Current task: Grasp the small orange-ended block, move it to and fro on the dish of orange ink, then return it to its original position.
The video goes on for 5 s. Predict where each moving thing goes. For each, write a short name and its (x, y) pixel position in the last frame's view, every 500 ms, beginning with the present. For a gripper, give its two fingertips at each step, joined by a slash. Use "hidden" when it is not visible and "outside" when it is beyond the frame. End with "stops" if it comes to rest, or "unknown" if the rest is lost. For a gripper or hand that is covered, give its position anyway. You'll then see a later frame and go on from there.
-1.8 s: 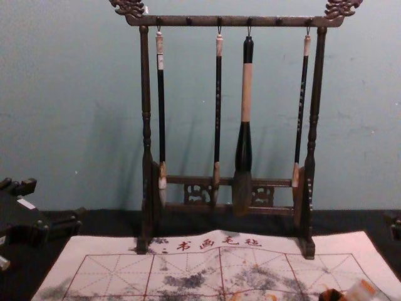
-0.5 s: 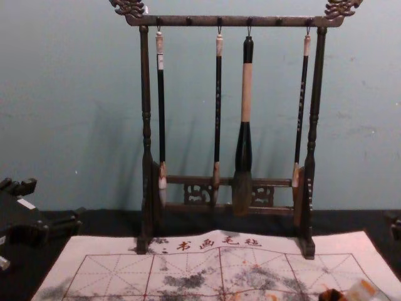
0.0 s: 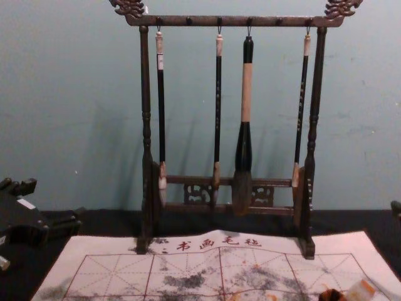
robot's right gripper: (398, 205)/outside outside outside outside outside outside outside outside/(396, 277) outside/(390, 274) outside/(387, 272) outside/(387, 272)

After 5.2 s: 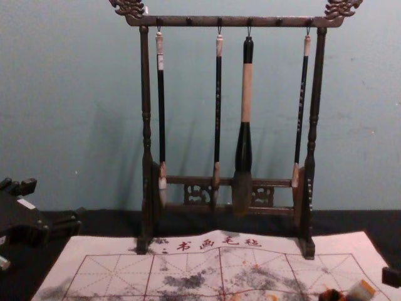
orange-ended ink block: (357, 294) (357, 294) (361, 294) (362, 293) (360, 291) (353, 279) (354, 258) (339, 252) (315, 255) (291, 258) (268, 274)
robot's right gripper: (351, 300)/(387, 272) (357, 294)/(379, 277) (369, 288)/(374, 284) (369, 288)/(374, 284) (369, 288)/(374, 284) (361, 267)/(366, 263) (365, 246)/(370, 242) (363, 221)/(367, 217) (331, 222)/(335, 218) (298, 237)/(300, 232) (274, 253)/(276, 246)

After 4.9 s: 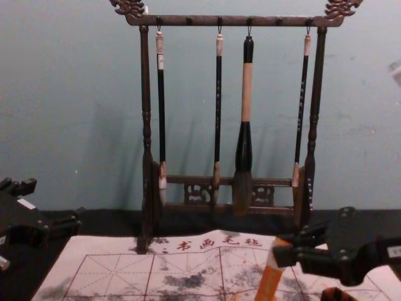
orange-ended ink block: (272, 273) (251, 278) (243, 286) (238, 290) (237, 295) (236, 292) (243, 288) (247, 293) (248, 294) (251, 291) (257, 292)
robot's right gripper: (278, 251)/(280, 244) (257, 256)/(259, 250) (245, 272)/(247, 265) (239, 278)/(241, 272) (236, 293)/(237, 285) (236, 283)/(238, 276) (250, 283)/(251, 276) (251, 293)/(251, 286) (250, 295)/(250, 288) (253, 284)/(253, 277) (264, 287)/(264, 279)

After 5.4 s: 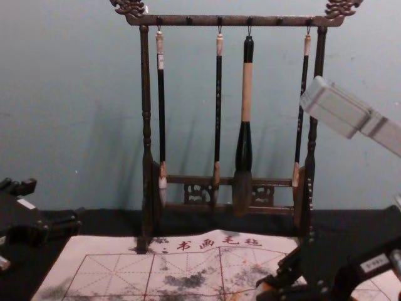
orange-ended ink block: (263, 296) (249, 296) (248, 292) (260, 291) (267, 296) (257, 293) (246, 289) (262, 289) (266, 295) (251, 295) (250, 289)
robot's right gripper: (261, 299)/(261, 291) (246, 300)/(246, 292) (249, 284)/(250, 277) (269, 288)/(269, 281) outside/(263, 298) outside/(248, 294) (247, 282)/(248, 276) (269, 283)/(269, 276) (268, 298)/(269, 290) (249, 298)/(250, 290) (252, 281)/(253, 274)

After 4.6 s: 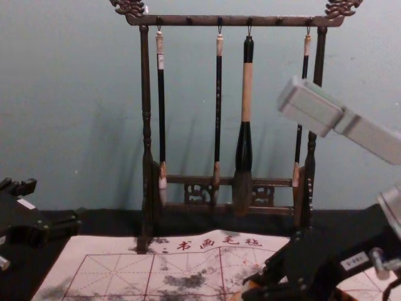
orange-ended ink block: (247, 295) (251, 288) (259, 284) (258, 279) (283, 258) (333, 251) (372, 270) (373, 282) (368, 284) (366, 289) (364, 295)
robot's right gripper: (247, 296)/(248, 288) (256, 279)/(257, 272) (269, 276)/(270, 269) (268, 269)/(269, 262) (293, 243)/(295, 236) (349, 236)/(351, 229) (385, 257)/(387, 251) (387, 269)/(388, 263) (380, 271)/(382, 265) (374, 285)/(375, 279) (367, 297)/(368, 291)

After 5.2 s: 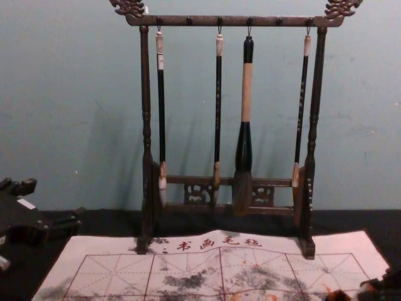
orange-ended ink block: (363, 297) (355, 295) stops
robot's right gripper: (364, 297)/(365, 291) (357, 293)/(359, 287) (357, 293)/(359, 287) (355, 296)/(359, 285) outside/(360, 276) (347, 300)/(363, 258) (371, 198)/outside outside outside stops

